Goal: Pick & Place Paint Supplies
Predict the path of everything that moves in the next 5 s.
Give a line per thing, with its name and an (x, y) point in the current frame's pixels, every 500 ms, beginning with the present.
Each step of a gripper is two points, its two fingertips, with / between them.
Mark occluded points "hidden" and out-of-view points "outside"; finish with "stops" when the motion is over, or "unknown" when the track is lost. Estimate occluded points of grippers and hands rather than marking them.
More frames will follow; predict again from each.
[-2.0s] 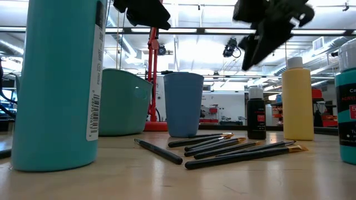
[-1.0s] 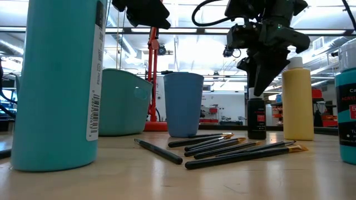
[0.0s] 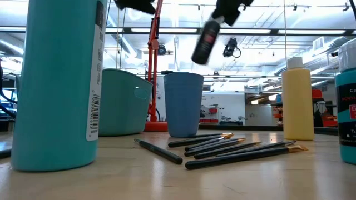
small black paint bottle: (207, 39) (185, 16) (182, 15) (180, 15) (179, 17) (176, 17) hidden hidden hidden hidden hidden
robot's left gripper: (156, 12)/(157, 1) (171, 11)/(173, 1) (190, 10)/outside (192, 17)/(198, 9) (192, 14)/(198, 7) (172, 24)/(179, 20) (127, 24)/(135, 23) (109, 60)/(119, 60) (112, 81)/(122, 80) (115, 101)/(125, 101) (116, 104)/(127, 106)
robot's right gripper: (212, 17)/(210, 23) outside/(192, 4) outside/(191, 3) outside outside outside outside outside outside outside outside

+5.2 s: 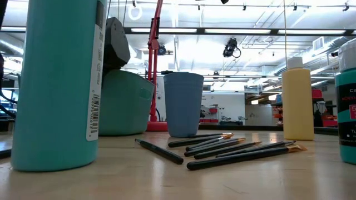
small black paint bottle: hidden hidden hidden hidden hidden hidden hidden hidden (118, 84) (121, 61) (126, 46)
robot's left gripper: (116, 104)/(129, 106) (122, 99)/(134, 101) (138, 94)/(149, 95) (142, 90)/(136, 92) (123, 109)/(114, 108) (123, 108)/(114, 104) (110, 137)/(101, 135) (126, 119)/(121, 119) (131, 84)/(130, 84) (126, 63)/(127, 62) (128, 37)/(132, 35)
robot's right gripper: outside outside outside outside outside outside/(201, 4) outside/(201, 5) outside/(201, 5) outside/(202, 6) outside/(202, 5) outside

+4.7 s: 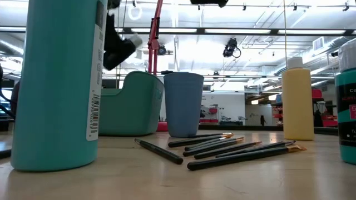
small black paint bottle: (122, 52) (128, 42) (134, 33) (141, 23) (145, 22) (145, 17) (144, 13) (145, 17) (146, 27) (152, 44) (158, 51)
robot's left gripper: (127, 53)/(130, 52) (128, 35)/(132, 33) (130, 32)/(134, 29) (147, 23)/(152, 20) (149, 21)/(155, 19) (150, 11)/(156, 8) (151, 10)/(157, 7) (151, 16)/(159, 13) (140, 11)/(152, 3) outside (147, 4)/outside
robot's right gripper: outside outside/(153, 5) outside/(141, 10) outside/(141, 9) (139, 1)/(141, 11) outside/(140, 11) outside/(140, 7) (139, 1)/(140, 11) (139, 9)/(140, 18) (140, 36)/(141, 36) (149, 46)/(153, 43)

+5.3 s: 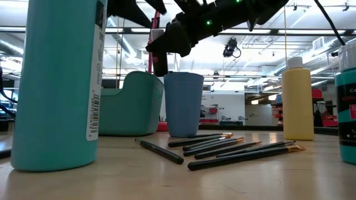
small black paint bottle: (159, 53) (159, 54) (160, 55) (160, 55) (161, 52) (160, 51) (155, 51) (150, 51) (131, 60) (110, 72) hidden
blue plastic cup: (184, 104) (184, 104) (184, 104) (186, 104) (189, 104) stops
robot's left gripper: (154, 29)/(168, 17) (155, 42)/(170, 31) (155, 42)/(167, 34) (154, 44)/(161, 38) (149, 50)/(161, 42) (153, 47)/(160, 41) (154, 46)/(160, 42) (143, 43)/(150, 38) (114, 40)/(120, 36) (102, 62)/(107, 60) (101, 90)/(104, 90)
robot's right gripper: (148, 46)/(151, 42) (148, 47)/(152, 44) (147, 46)/(151, 42) (146, 45)/(149, 42) (144, 40)/(147, 38) (144, 40)/(148, 37) (144, 38)/(148, 35) (148, 36)/(154, 31) (149, 27)/(156, 23) (136, 8)/(142, 13) (137, 15)/(143, 19)

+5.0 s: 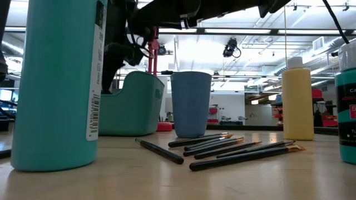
robot's left gripper: (101, 90)/(104, 90) (101, 94)/(104, 94) (94, 100)/(97, 102) (93, 95)/(98, 98) (100, 74)/(104, 74) (116, 41)/(119, 38) (148, 12)/(150, 4) (146, 28)/(149, 21) stops
robot's right gripper: (137, 15)/(143, 19) (139, 20)/(144, 24) (139, 20)/(144, 23) (139, 19)/(144, 23) (160, 1)/(162, 9) outside outside/(294, 21) outside/(347, 74) outside/(349, 78) outside/(352, 76) outside/(337, 76)

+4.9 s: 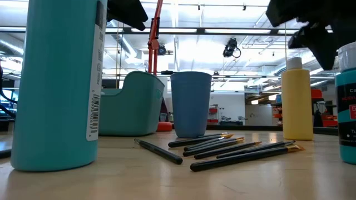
yellow paint bottle: (297, 100) (297, 100) (297, 100) (297, 100) (297, 100) (297, 100) (297, 100) (297, 100) (298, 100) (289, 101) (285, 102)
robot's right gripper: (348, 60)/(330, 71) outside/(338, 86) outside/(336, 81) (347, 79)/(330, 87) (352, 76)/(333, 85) (351, 76)/(330, 85) (355, 73)/(328, 85) (354, 85)/(330, 92) outside/(335, 91) outside outside/(344, 113)

